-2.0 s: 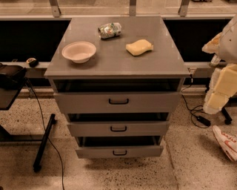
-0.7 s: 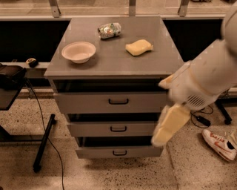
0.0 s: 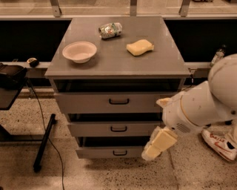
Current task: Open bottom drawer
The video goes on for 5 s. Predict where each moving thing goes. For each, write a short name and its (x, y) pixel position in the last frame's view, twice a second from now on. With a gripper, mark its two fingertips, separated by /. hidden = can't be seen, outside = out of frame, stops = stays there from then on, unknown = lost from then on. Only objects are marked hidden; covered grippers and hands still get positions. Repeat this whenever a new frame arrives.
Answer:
robot gripper with yellow fingers: (157, 102)/(146, 158) (164, 126)/(155, 170) (159, 134)/(154, 175) (150, 134)/(147, 176) (135, 137)/(130, 176) (135, 136)/(129, 175) (133, 141)/(128, 177) (135, 145)/(131, 181) (135, 146)/(130, 181) (138, 142)/(136, 176) (142, 138)/(141, 171)

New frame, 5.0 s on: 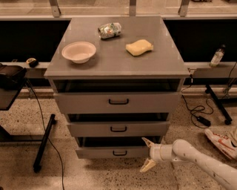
grey drawer with black handle: (119, 147) (119, 147) (119, 147) (119, 147) (119, 147) (119, 147) (119, 148) (120, 151) (120, 155) stops
robot gripper with yellow fingers: (142, 138)/(141, 171) (143, 139)/(143, 171) (144, 140)/(146, 171) (142, 139)/(144, 169) (141, 138)/(143, 166) (140, 141)/(141, 163) (139, 146)/(140, 166) (139, 151)/(141, 171) (139, 155)/(141, 173) (139, 149)/(143, 177) (140, 148)/(144, 179)

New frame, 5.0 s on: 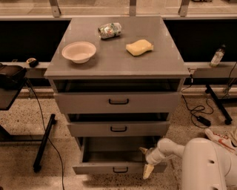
grey drawer with black handle: (120, 156) (120, 156) (120, 157) (120, 160) (120, 165) stops
robot gripper with yellow fingers: (140, 148)/(144, 179) (142, 152)/(149, 181) (144, 158)/(151, 183) (145, 168)/(151, 187) (148, 179)/(153, 189) (143, 180)/(152, 189) (136, 182)/(141, 189) (133, 177)/(136, 181) (132, 169)/(134, 172) (137, 169)/(138, 172) (140, 172)/(141, 174)

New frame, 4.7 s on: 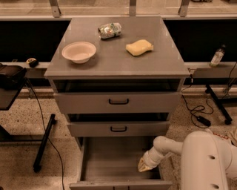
robot gripper with yellow fingers: (139, 169)/(140, 171) (140, 173)/(142, 176) (140, 177)/(142, 179) (140, 179)/(141, 181) (141, 178)/(142, 181) (139, 178)/(141, 180) (132, 176)/(133, 179) (126, 176)/(128, 178) (121, 179)/(122, 182) stops

